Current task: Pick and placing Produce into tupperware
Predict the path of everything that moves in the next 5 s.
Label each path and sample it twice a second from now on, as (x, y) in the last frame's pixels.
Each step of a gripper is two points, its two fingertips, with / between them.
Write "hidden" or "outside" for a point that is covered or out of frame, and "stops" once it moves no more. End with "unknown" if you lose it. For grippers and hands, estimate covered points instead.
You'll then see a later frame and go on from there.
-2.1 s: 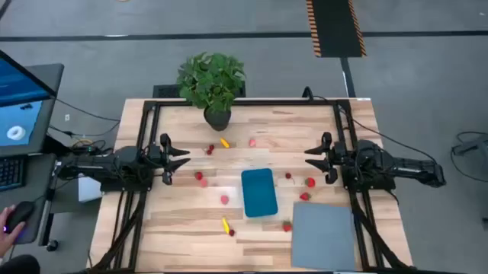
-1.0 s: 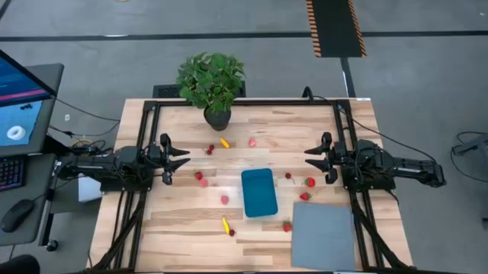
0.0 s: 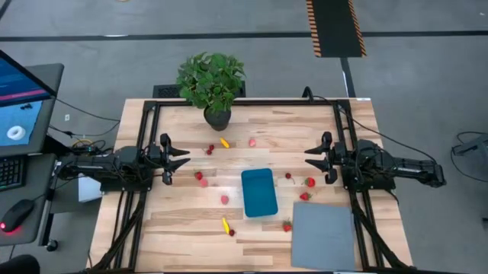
robot's right gripper: (305, 160)/(305, 151) (311, 155)/(309, 147) (311, 150)/(310, 143) (309, 155)/(307, 147) (286, 178)/(284, 170) (304, 187)/(301, 180) (307, 184)/(304, 178) (302, 187)/(299, 181) (303, 186)/(301, 182) (303, 183)/(303, 183) (292, 178)/(292, 178)

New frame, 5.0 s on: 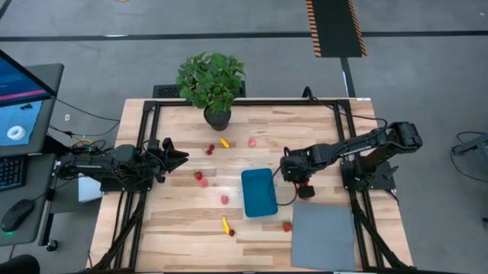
red strawberry: (303, 183) (286, 166) (290, 157) (297, 163) (302, 172) (321, 183) (350, 196) (337, 170) (310, 155) (290, 162) (269, 180)
robot's right gripper: (292, 178)/(292, 178) (284, 157)/(284, 157) (293, 151)/(293, 151) (308, 159)/(308, 159) (310, 166)/(310, 166) (337, 181)/(337, 181) (362, 184)/(362, 184) (354, 155)/(354, 155) (316, 149)/(316, 149) (294, 158)/(294, 158) (267, 179)/(267, 179)

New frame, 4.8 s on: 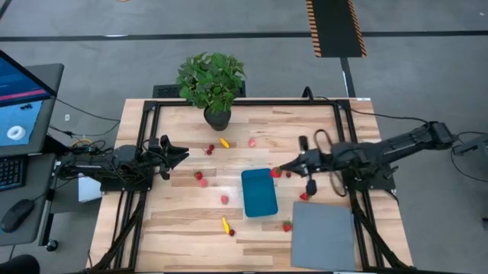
red strawberry: (276, 172) (259, 193) (258, 196) (256, 200) stops
robot's left gripper: (189, 149)/(189, 154) (189, 150)/(189, 154) (189, 151)/(190, 155) (189, 151)/(190, 155) (189, 151)/(190, 155) (190, 152)/(190, 156) (190, 153)/(190, 157) (190, 154)/(190, 159) (190, 154)/(190, 159) (191, 157)/(191, 161) (191, 161)/(192, 166)
robot's right gripper: (278, 170)/(278, 170) (258, 189)/(258, 189) (253, 196)/(253, 196) (253, 196)/(253, 195) (252, 196)/(251, 193) (254, 173)/(253, 169) (275, 170)/(274, 165) (305, 160)/(304, 155) (311, 158)/(310, 154) stops

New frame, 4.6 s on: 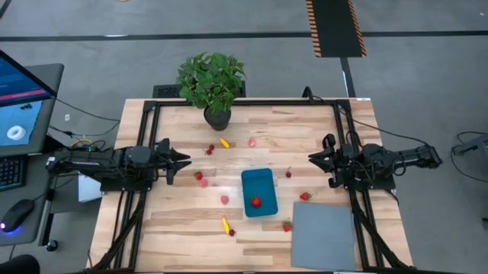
red strawberry: (198, 175) (198, 175) (198, 175) (198, 175) (199, 175) (200, 176) (201, 177) (206, 172) (218, 158) (222, 146) (224, 143)
robot's left gripper: (191, 158)/(192, 162) (190, 162)/(192, 166) (192, 165)/(193, 170) (192, 165)/(193, 169) (196, 168)/(197, 173) (196, 169)/(197, 174) (197, 176)/(197, 177) (202, 172)/(202, 172) (216, 154)/(216, 154) (217, 145)/(217, 145) (219, 140)/(219, 140)

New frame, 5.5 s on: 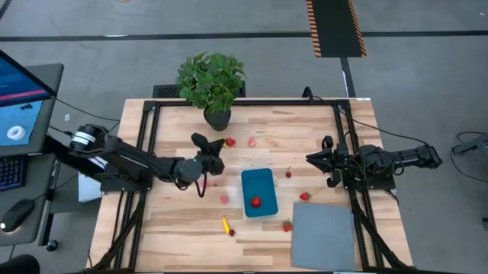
red strawberry: (230, 142) (237, 151) (241, 166) (243, 171) (249, 180) (253, 183) (255, 190) (257, 192) (259, 192) stops
robot's left gripper: (225, 140)/(225, 140) (235, 156)/(235, 156) (239, 173)/(239, 173) (241, 180)/(241, 180) (246, 182)/(246, 182) (248, 186)/(248, 186) (248, 185)/(248, 187) (254, 180)/(254, 187) (226, 161)/(226, 169) (203, 162)/(202, 169) (195, 163)/(193, 170)

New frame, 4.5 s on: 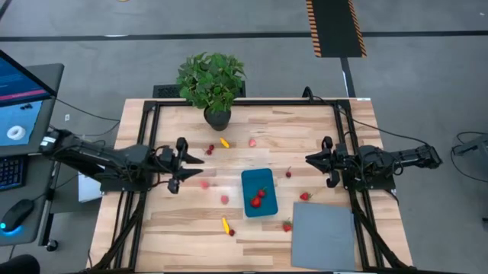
red strawberry: (305, 196) (305, 196) (305, 196) (305, 196) (305, 196) (305, 196) (305, 196) (305, 196) (305, 197) (303, 199) (292, 193)
robot's right gripper: (306, 161)/(306, 157) (305, 162)/(305, 159) (301, 169)/(301, 165) (307, 183)/(307, 179) (313, 197)/(313, 193) (315, 200)/(315, 196) (312, 195)/(312, 192) (311, 196)/(311, 193) (311, 199)/(311, 196) (309, 200)/(309, 200) (302, 198)/(302, 197)

